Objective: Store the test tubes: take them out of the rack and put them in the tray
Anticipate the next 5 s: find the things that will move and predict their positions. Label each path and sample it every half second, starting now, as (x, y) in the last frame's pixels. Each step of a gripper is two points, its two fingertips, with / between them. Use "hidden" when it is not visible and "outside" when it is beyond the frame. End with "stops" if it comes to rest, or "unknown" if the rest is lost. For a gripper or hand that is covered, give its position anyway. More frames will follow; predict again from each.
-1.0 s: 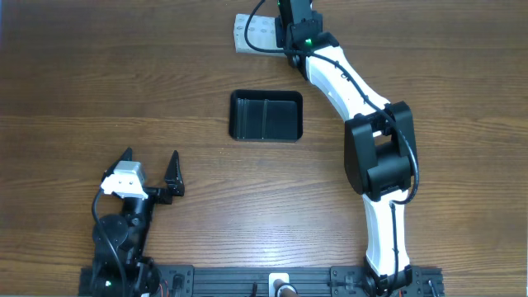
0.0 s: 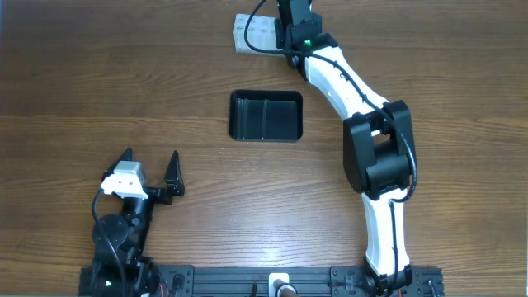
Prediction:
clear test tube: hidden hidden hidden (290, 89) (279, 116) (279, 121) (281, 122) (285, 123) stops
robot's right gripper: (295, 20)/(298, 20) (296, 12)/(299, 12) outside (282, 72)/(285, 72) (279, 93)/(282, 93) (280, 98)/(283, 99) (273, 95)/(292, 96) (325, 28)/(376, 27) (397, 110)/(454, 117) (382, 145)/(431, 151) (373, 146)/(419, 152)

